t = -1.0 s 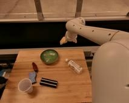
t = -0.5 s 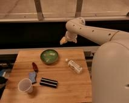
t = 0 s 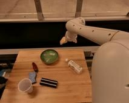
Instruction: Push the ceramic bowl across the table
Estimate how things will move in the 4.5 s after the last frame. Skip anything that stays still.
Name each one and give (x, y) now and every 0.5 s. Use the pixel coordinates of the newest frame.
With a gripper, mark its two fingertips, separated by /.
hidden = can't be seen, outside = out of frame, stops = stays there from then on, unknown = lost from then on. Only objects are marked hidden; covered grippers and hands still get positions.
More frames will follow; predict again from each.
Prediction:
green ceramic bowl: (49, 57) (49, 57) (49, 57) (49, 57) (49, 57) (49, 57) (49, 57) (49, 57) (48, 57) (42, 58)
robot's right gripper: (61, 45)/(74, 43) (61, 45)/(74, 43) (65, 44)/(70, 43) (66, 44)/(66, 44) (62, 47)/(62, 47) (62, 48)/(63, 48) (63, 51)/(64, 50) (63, 55)/(64, 55) (59, 56)/(60, 56) (53, 56)/(54, 56)

